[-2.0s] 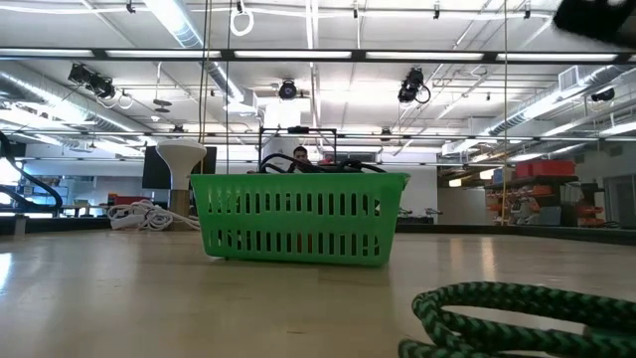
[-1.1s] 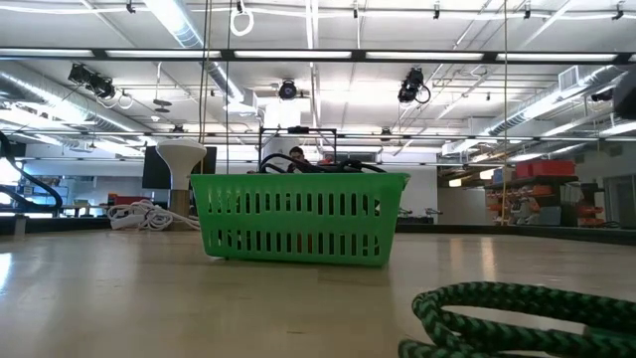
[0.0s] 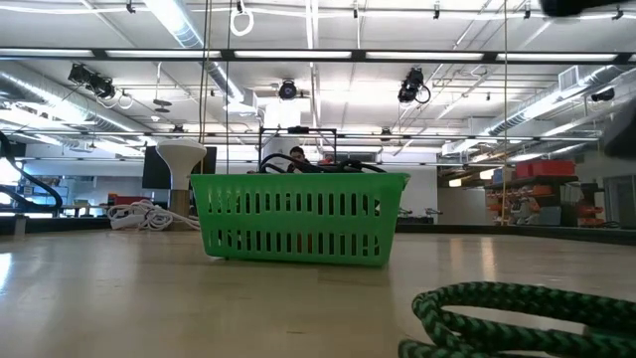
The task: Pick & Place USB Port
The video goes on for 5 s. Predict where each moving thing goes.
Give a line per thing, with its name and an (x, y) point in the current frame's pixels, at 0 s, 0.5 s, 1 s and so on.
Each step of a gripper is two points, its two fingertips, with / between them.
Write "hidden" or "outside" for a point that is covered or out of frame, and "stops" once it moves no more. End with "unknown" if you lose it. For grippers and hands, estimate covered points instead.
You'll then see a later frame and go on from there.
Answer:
green braided USB cable: (542, 330) (521, 325) hidden hidden hidden hidden hidden (324, 72) (326, 115) (342, 130) (342, 140)
robot's left gripper: outside outside outside outside outside outside outside outside (343, 90)/(344, 89) (360, 110)/(361, 109) (377, 127)/(378, 126)
robot's right gripper: outside outside outside outside outside outside outside outside (501, 8)/(498, 15) (501, 34)/(498, 40) (494, 23)/(491, 30)

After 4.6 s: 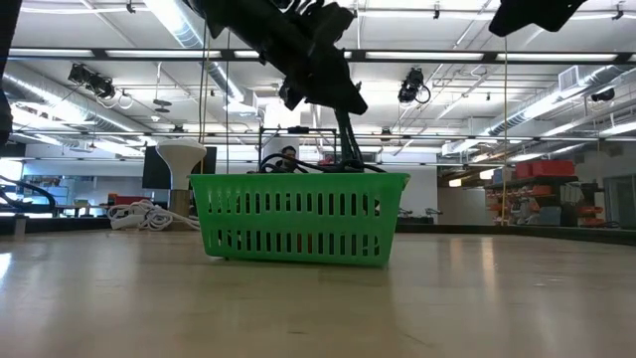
green braided USB cable: (346, 131) (341, 143) (337, 154) (330, 162) (315, 159) (309, 157) stops
robot's left gripper: (362, 109)/(363, 108) (376, 130)/(377, 129) (364, 142)/(367, 141) (347, 155)/(356, 153) (327, 144)/(335, 144) (294, 122)/(301, 123) (252, 141)/(254, 144) (190, 88)/(184, 84) (156, 102)/(145, 99) (158, 104)/(148, 102) (158, 86)/(148, 82)
robot's right gripper: (498, 31)/(495, 37) (494, 23)/(491, 30) (493, 20)/(490, 27) (493, 20)/(490, 27) (493, 26)/(490, 33) (486, 33)/(483, 41) (424, 36)/(424, 40) (398, 61)/(398, 64) (442, 78)/(441, 82) (446, 118)/(445, 120) (451, 103)/(450, 106)

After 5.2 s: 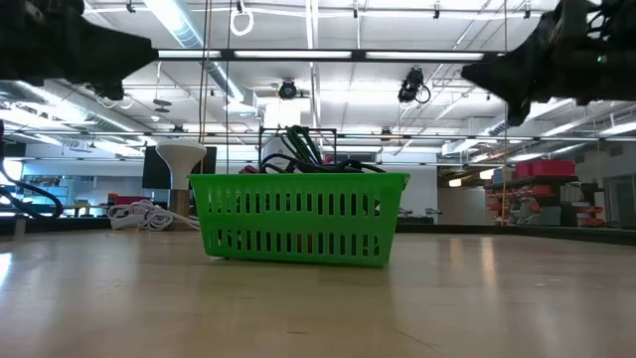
robot's left gripper: (158, 56)/(150, 48) (163, 50)/(158, 41) (166, 54)/(162, 46) (173, 76)/(175, 71) (171, 82)/(175, 77) (171, 81)/(175, 77) (177, 99)/(178, 93) (167, 87)/(158, 78) stops
robot's right gripper: (460, 73)/(459, 77) outside outside outside (509, 85)/(506, 88) stops

